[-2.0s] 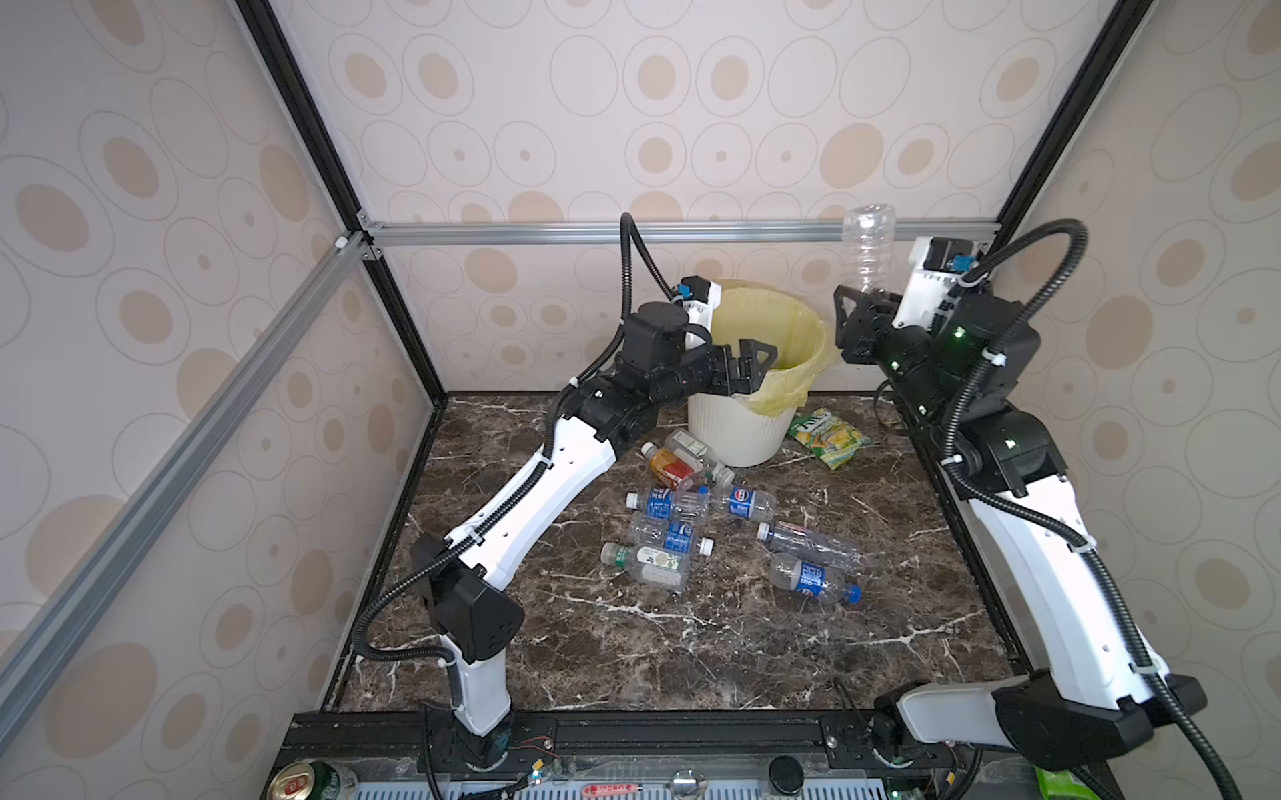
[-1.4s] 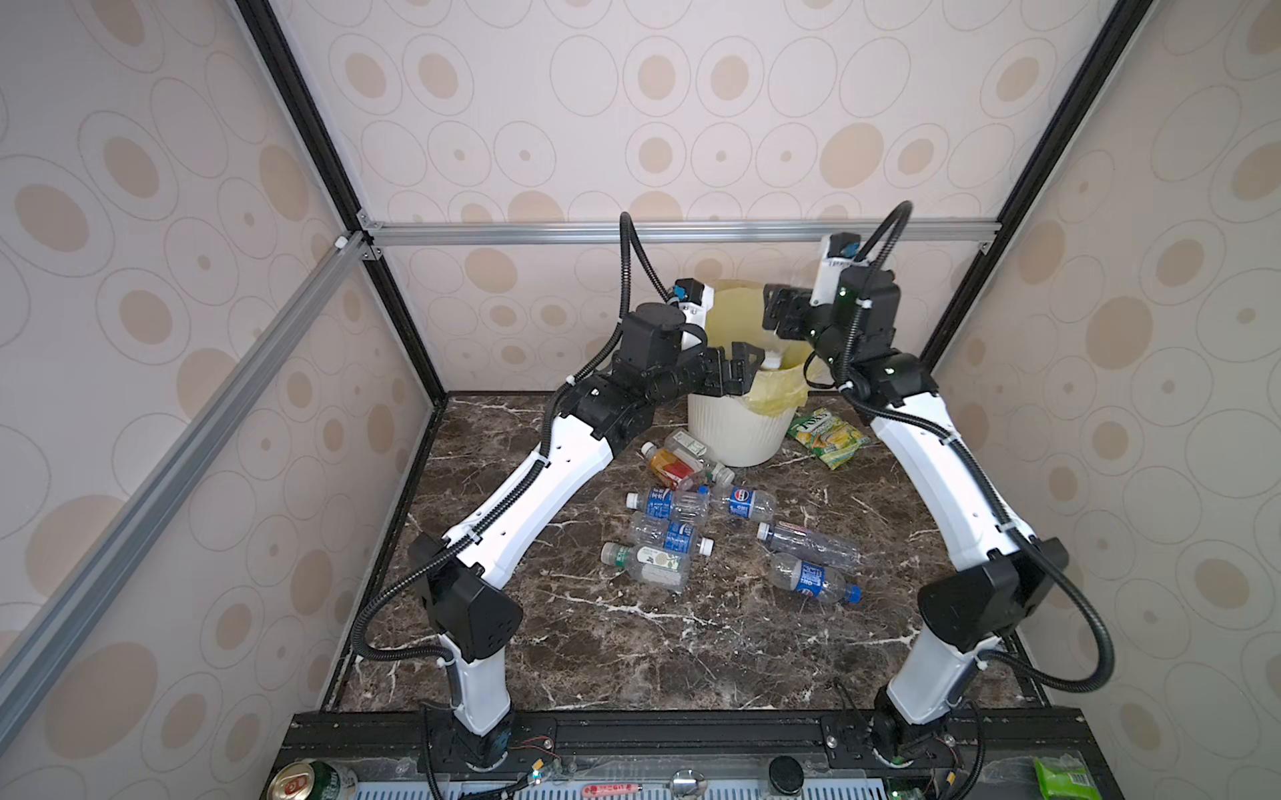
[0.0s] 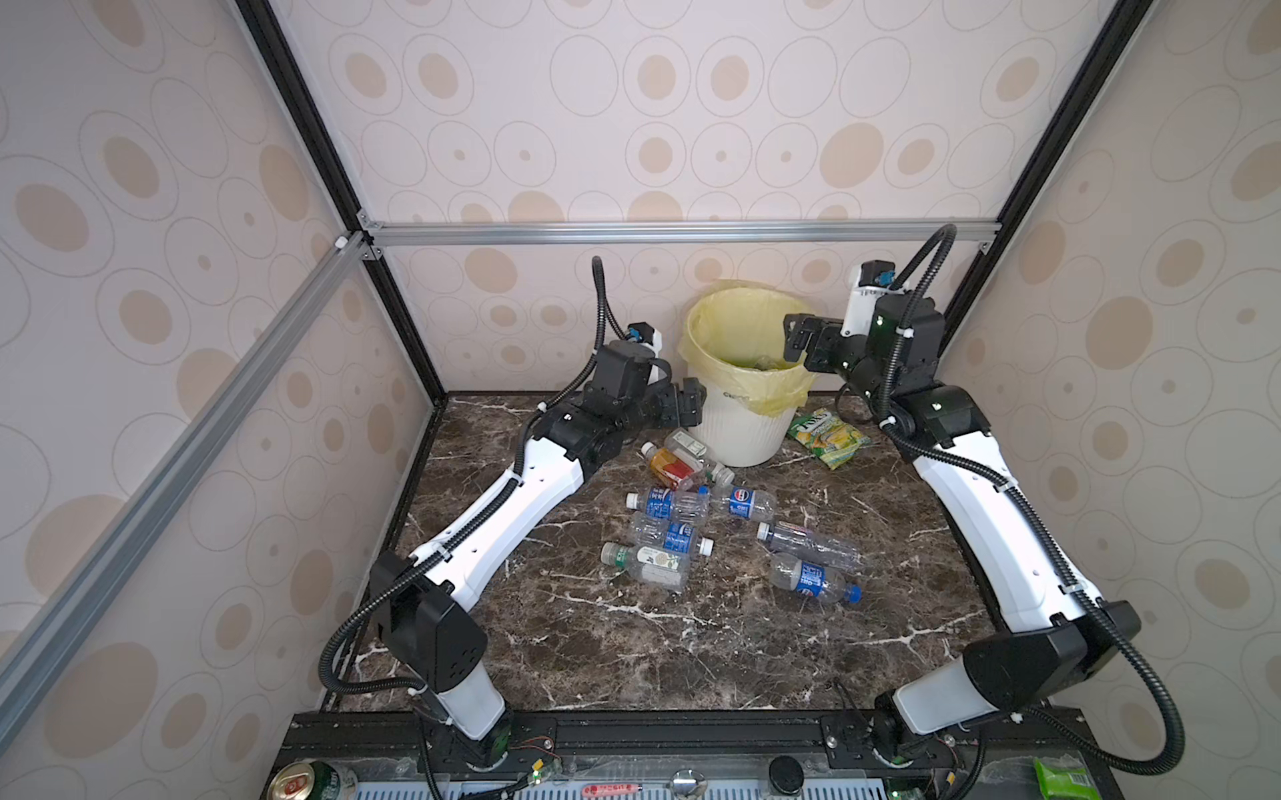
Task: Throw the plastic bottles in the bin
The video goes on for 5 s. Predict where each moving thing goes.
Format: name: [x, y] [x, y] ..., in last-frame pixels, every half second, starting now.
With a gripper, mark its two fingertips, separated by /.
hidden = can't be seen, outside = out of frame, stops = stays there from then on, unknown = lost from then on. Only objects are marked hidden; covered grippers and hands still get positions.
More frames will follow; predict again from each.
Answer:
bottle with green and white label: [648, 564] [648, 564] [648, 564] [648, 564] [648, 564] [648, 569] [643, 570] [632, 560] [630, 536] [636, 510] [640, 498]
robot's left gripper: [648, 394]/[699, 391] [605, 491]/[649, 470] [594, 567]/[623, 530] [601, 571]/[618, 537] [607, 566]/[619, 537] [612, 566]/[621, 546] [610, 564]/[617, 547] [592, 553]/[599, 537] [594, 524]/[603, 510] [609, 480]/[619, 469] [617, 474]/[627, 465]
robot's right gripper: [787, 319]/[842, 325] [750, 409]/[799, 407] [686, 485]/[732, 465] [678, 503]/[723, 482] [681, 504]/[727, 484] [681, 503]/[727, 484] [678, 506]/[723, 486] [666, 527]/[707, 505] [651, 544]/[689, 522] [636, 535]/[673, 513] [628, 521]/[662, 501]

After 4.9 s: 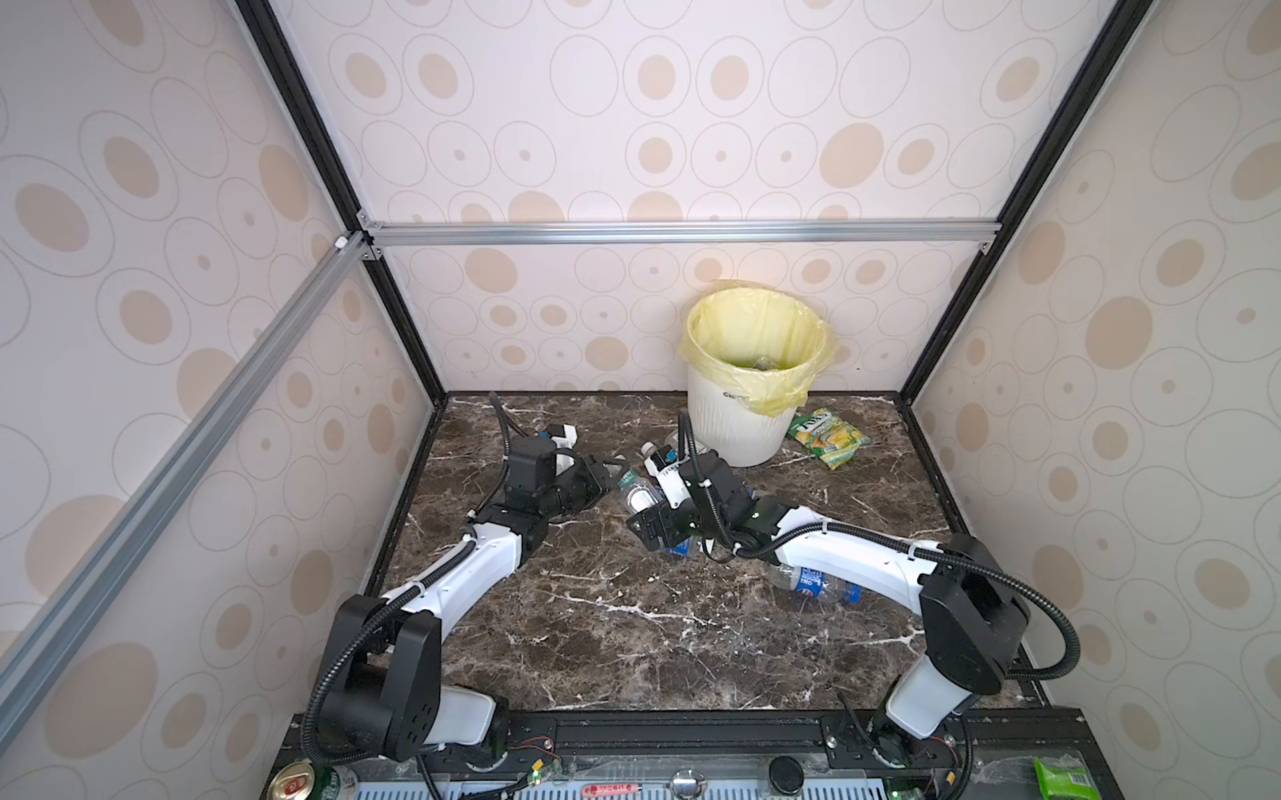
bottle with green and white label: [640, 498] [639, 496] [637, 493] [648, 473] [701, 378] [799, 272] [819, 235] [752, 355] [747, 364] stops
robot's left gripper: [616, 475]/[626, 465] [616, 473]/[626, 464] [614, 473]/[629, 458] [596, 455]/[621, 428] [598, 401]/[627, 380] [667, 356]/[709, 351] [671, 353]/[714, 351] [659, 362]/[707, 365] [616, 360]/[671, 363] [575, 395]/[627, 392] [552, 444]/[599, 432]
robot's right gripper: [629, 523]/[663, 502] [627, 519]/[654, 503] [628, 520]/[655, 505] [641, 512]/[668, 498] [685, 404]/[718, 394] [771, 300]/[813, 295] [801, 251]/[844, 252] [785, 292]/[842, 294] [780, 316]/[833, 321] [756, 368]/[808, 365] [720, 423]/[769, 411]

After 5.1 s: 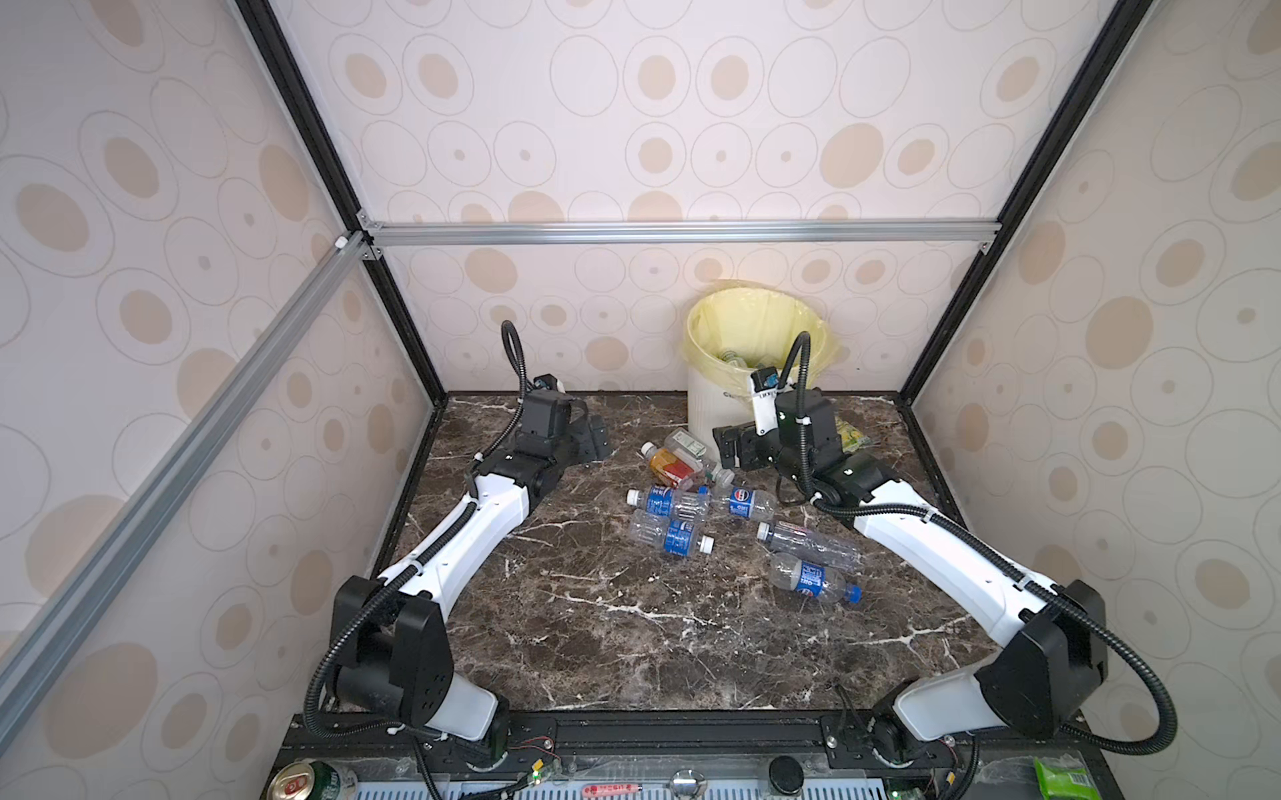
blue-label bottle with white cap: [669, 536] [669, 536] [669, 536] [669, 536] [669, 536] [669, 536] [670, 534] [664, 540] [658, 547] [647, 527] [646, 496]
robot's left gripper: [557, 440]/[604, 428] [590, 508]/[626, 484] [624, 538]/[648, 503] [632, 549]/[650, 514] [636, 546]/[650, 517] [637, 542]/[648, 520] [641, 544]/[656, 516] [647, 539]/[658, 519] [635, 545]/[645, 527] [618, 526]/[631, 511] [619, 474]/[637, 462]
robot's right gripper: [715, 431]/[763, 417] [706, 465]/[753, 448] [698, 494]/[744, 475] [701, 501]/[747, 483] [702, 501]/[747, 482] [700, 505]/[744, 486] [692, 513]/[735, 493] [692, 512]/[736, 493] [694, 513]/[737, 493] [686, 522]/[727, 501] [677, 521]/[716, 501]

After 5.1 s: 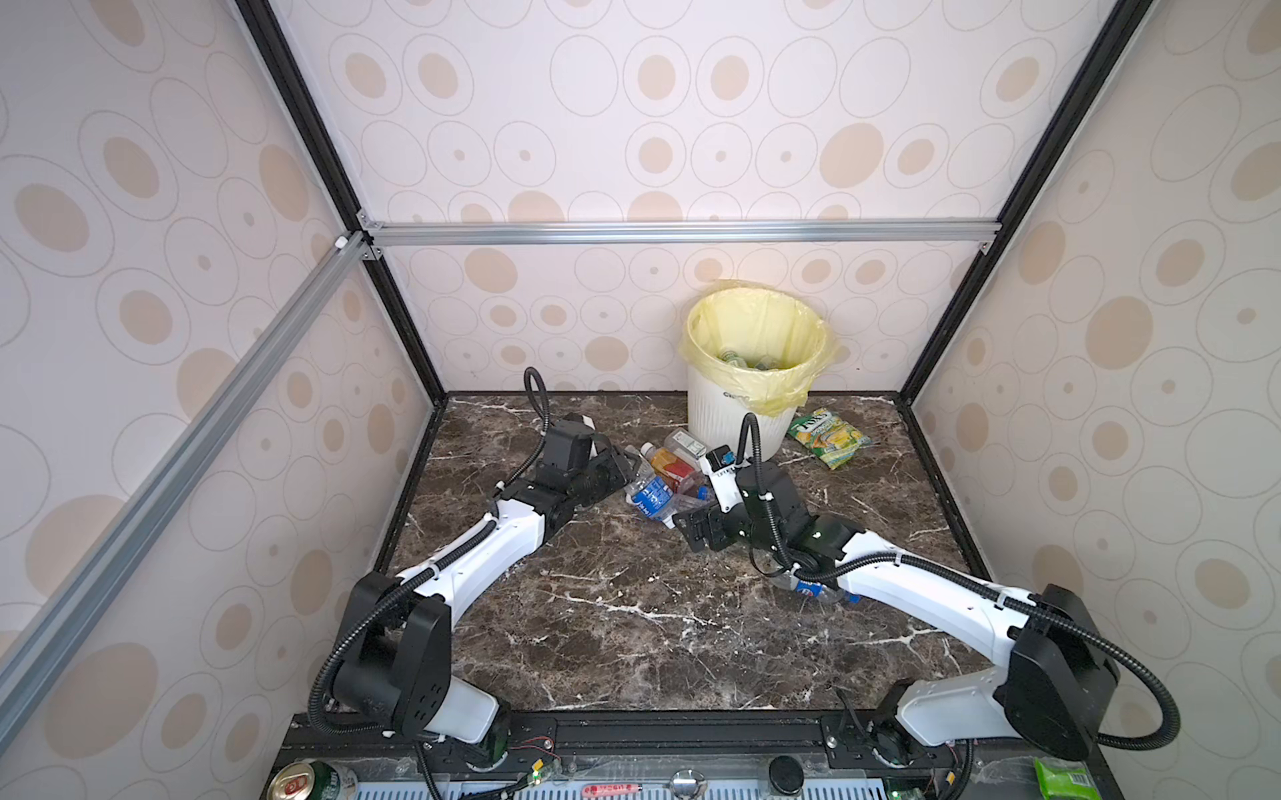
blue-label bottle with white cap: [647, 490] [657, 496] [665, 490] [674, 482] [710, 433] [788, 318] [827, 238] [766, 360] [755, 360] stops
robot's left gripper: [622, 473]/[640, 462] [641, 477]/[657, 467] [652, 471]/[667, 461] [646, 467]/[670, 450] [630, 428]/[664, 406] [664, 374]/[704, 361] [692, 356]/[739, 353] [680, 377]/[728, 376] [673, 389]/[720, 387] [655, 404]/[701, 392] [622, 484]/[653, 453]
robot's right gripper: [674, 518]/[713, 498] [657, 502]/[692, 487] [655, 502]/[683, 490] [659, 501]/[684, 490] [691, 451]/[718, 444] [765, 329]/[798, 324] [793, 255]/[830, 250] [756, 308]/[806, 310] [774, 296]/[827, 300] [777, 332]/[830, 334] [717, 449]/[765, 436]

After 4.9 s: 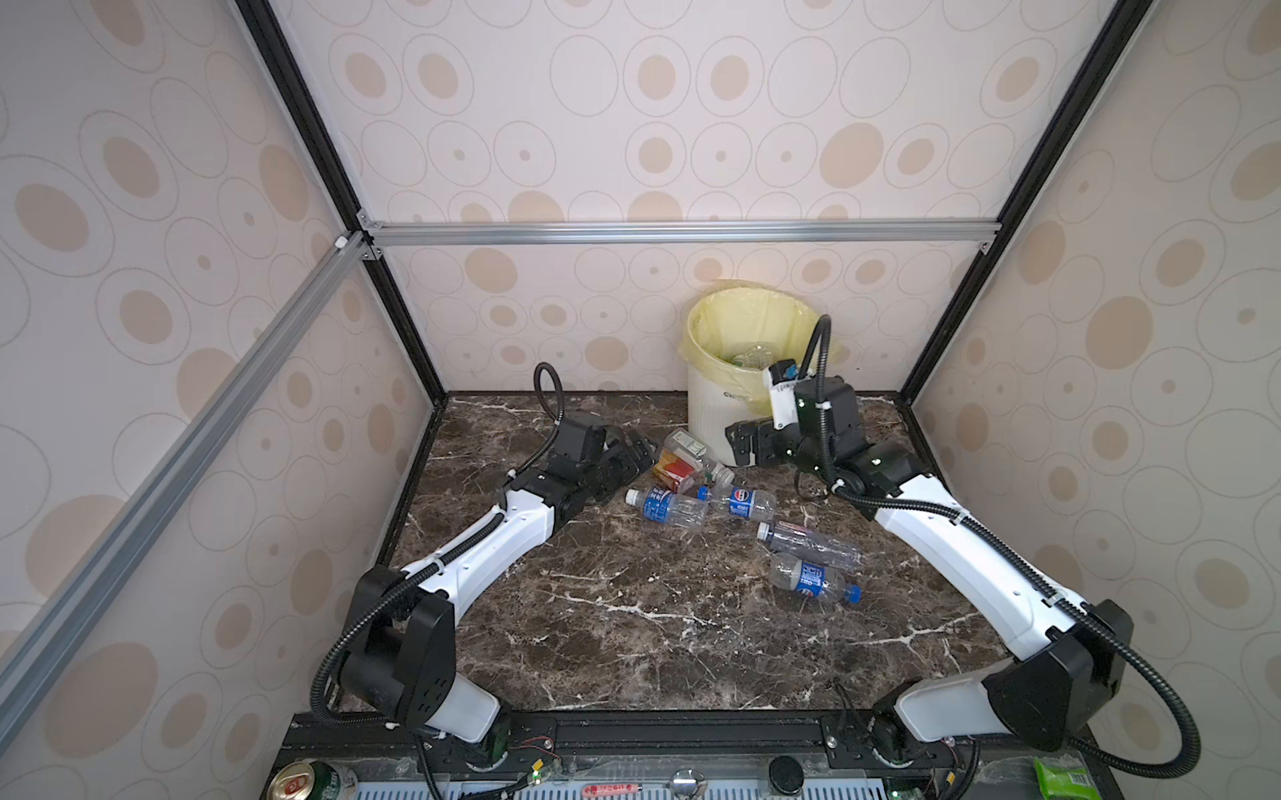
robot's left gripper: [626, 476]/[659, 447] [627, 497]/[648, 463] [633, 508]/[646, 477] [632, 514]/[643, 486] [634, 509]/[643, 486] [634, 506]/[641, 488] [630, 502]/[634, 490] [627, 471]/[635, 462] [631, 458]/[642, 452] [645, 463]/[655, 457] [649, 459]/[659, 452]
robot's right gripper: [727, 431]/[777, 420] [696, 488]/[742, 471] [696, 497]/[742, 482] [696, 498]/[741, 482] [688, 499]/[734, 482] [681, 502]/[726, 485] [680, 510]/[724, 492] [676, 514]/[718, 495] [665, 512]/[705, 492] [653, 516]/[685, 501] [652, 518]/[673, 508]

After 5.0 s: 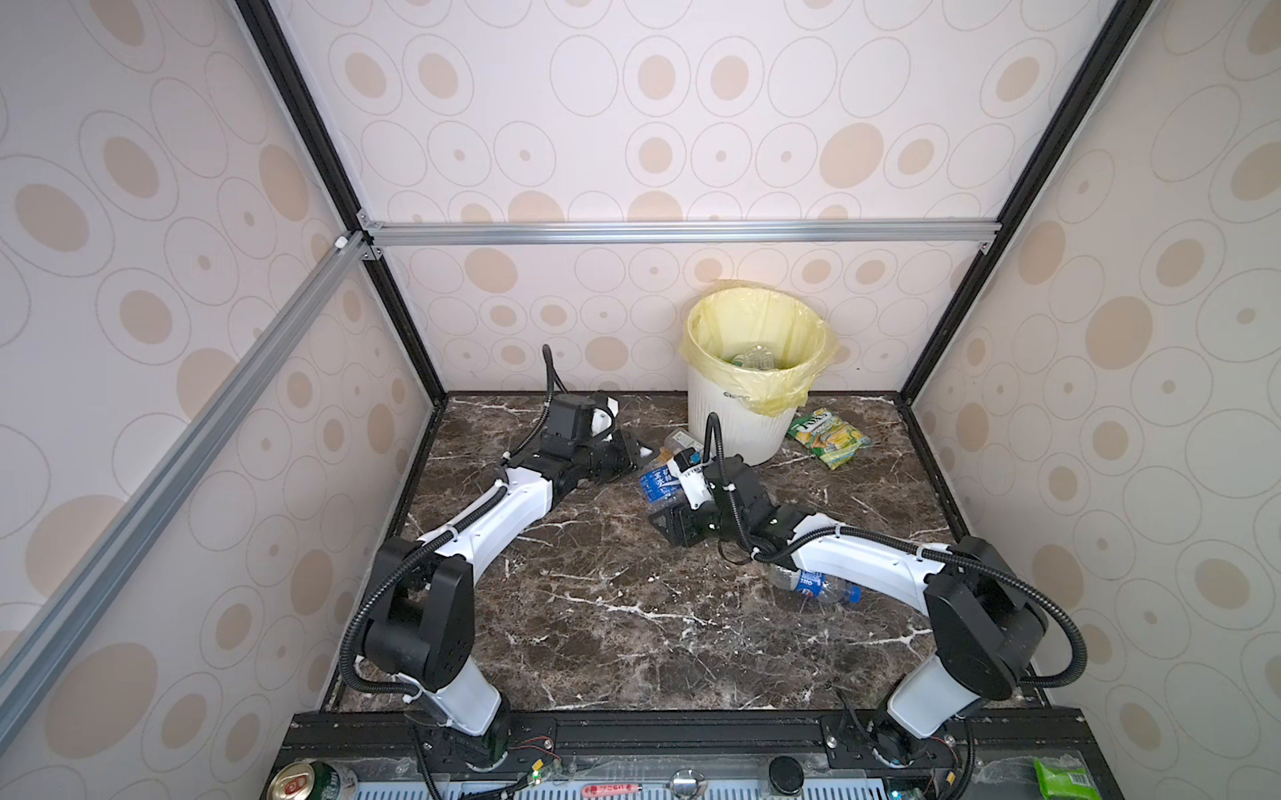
Pocari Sweat bottle with blue label: [667, 494] [675, 484] [693, 464] [733, 392] [797, 284] [850, 210] [842, 218] [793, 281] [745, 344] stops
robot's left gripper: [649, 459]/[659, 452] [644, 459]/[661, 448] [620, 437]/[654, 417] [633, 386]/[669, 372] [662, 320]/[709, 321] [672, 326]/[723, 332] [661, 350]/[712, 354] [655, 360]/[706, 363] [631, 401]/[679, 391] [619, 458]/[652, 434] [632, 470]/[658, 443]
robot's right gripper: [652, 518]/[673, 508] [655, 517]/[676, 507] [676, 506]/[698, 498] [711, 421]/[737, 413] [769, 308]/[804, 302] [848, 213]/[894, 208] [758, 292]/[812, 290] [791, 264]/[853, 266] [779, 341]/[836, 338] [745, 440]/[797, 431] [709, 468]/[756, 458]

